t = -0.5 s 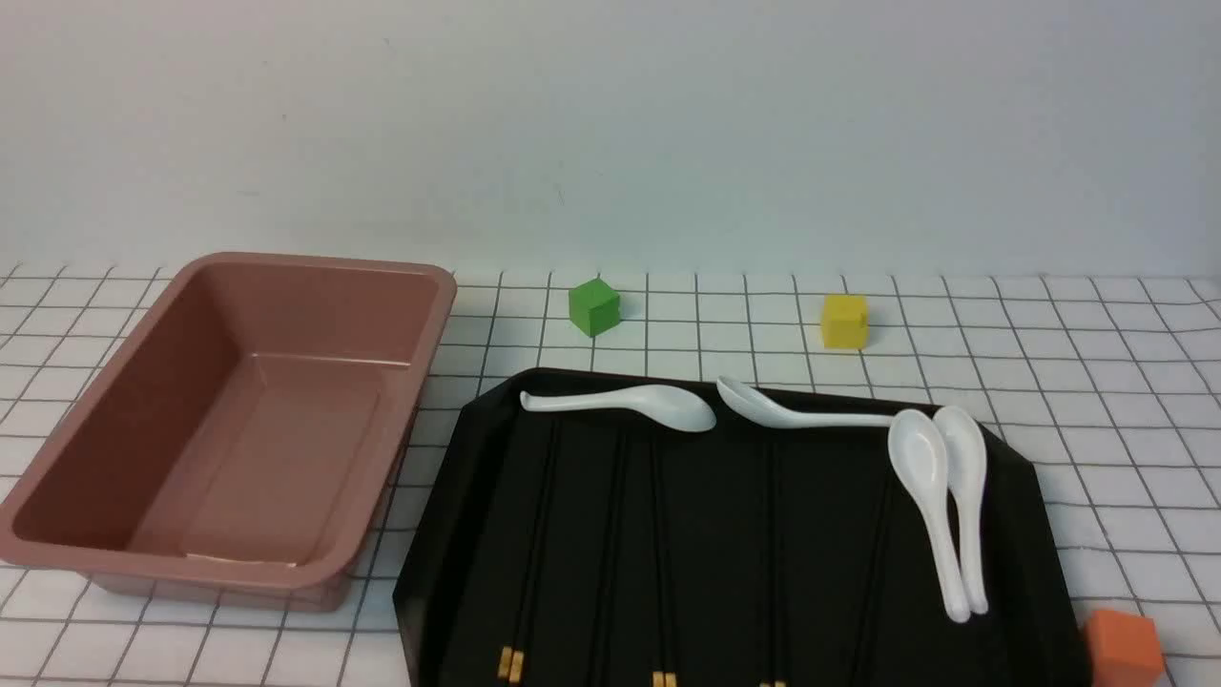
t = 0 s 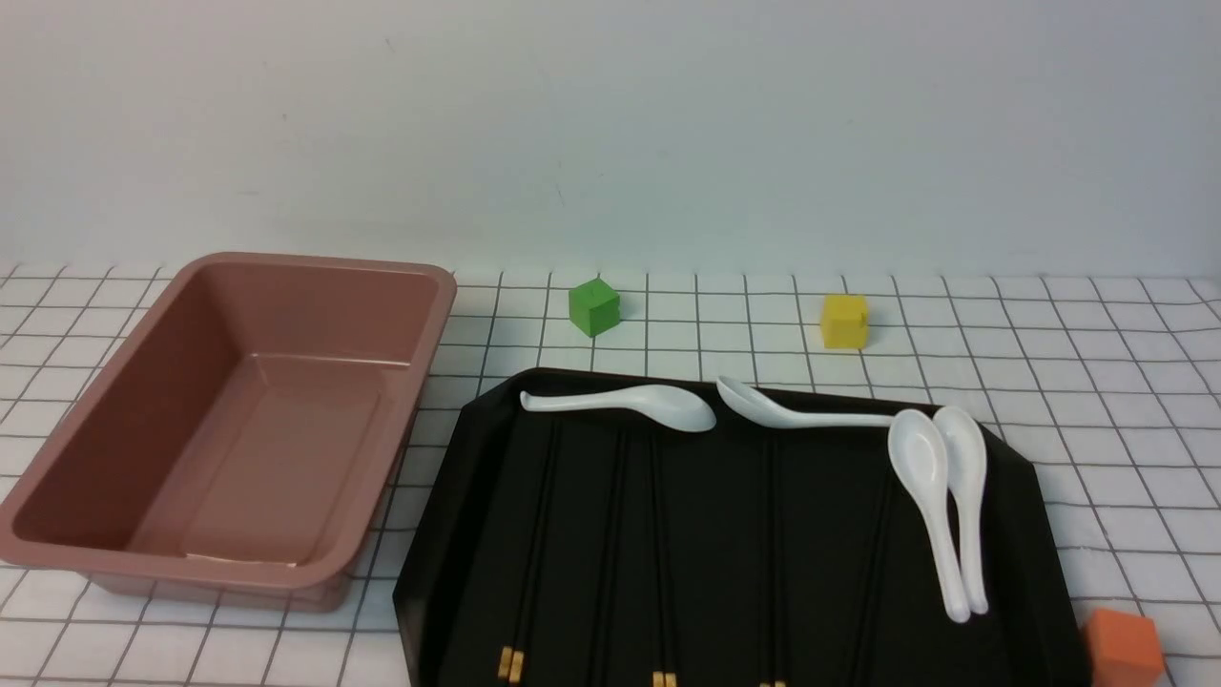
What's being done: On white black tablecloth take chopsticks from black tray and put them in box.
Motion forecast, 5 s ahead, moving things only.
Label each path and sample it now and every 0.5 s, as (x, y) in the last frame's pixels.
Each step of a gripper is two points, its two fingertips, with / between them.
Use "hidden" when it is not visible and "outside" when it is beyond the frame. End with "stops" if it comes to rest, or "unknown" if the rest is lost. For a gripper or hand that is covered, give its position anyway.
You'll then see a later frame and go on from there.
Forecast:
pair of black chopsticks with gold bands: (532, 548) (532, 548) (532, 548) (532, 548) (532, 548) (532, 548) (532, 548) (532, 548) (480, 469) (414, 371) (212, 357)
robot's left gripper: outside outside outside (62, 651)/(49, 629) outside (490, 667)/(502, 665) (514, 622)/(561, 625) (504, 634)/(547, 643) (518, 642)/(538, 645) (465, 482)/(489, 480) (207, 435)/(228, 431)

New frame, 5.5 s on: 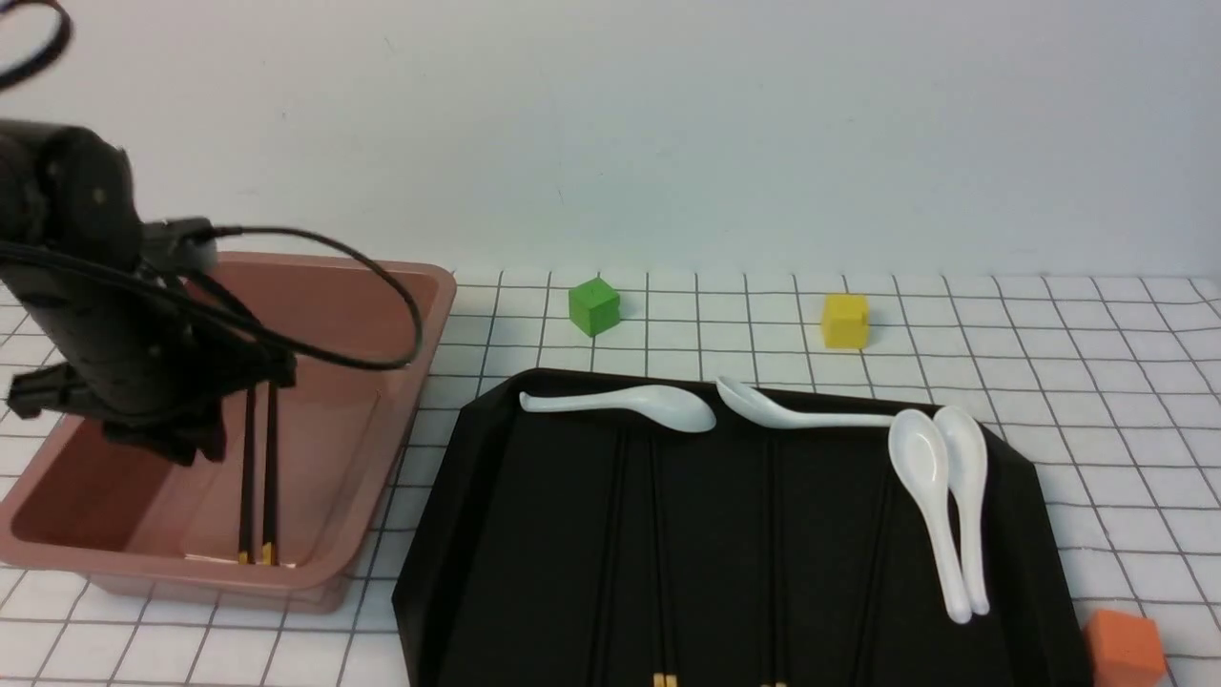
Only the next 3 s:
robot's left gripper: (198, 455)/(218, 452) (70, 440)/(70, 440) outside outside outside outside outside

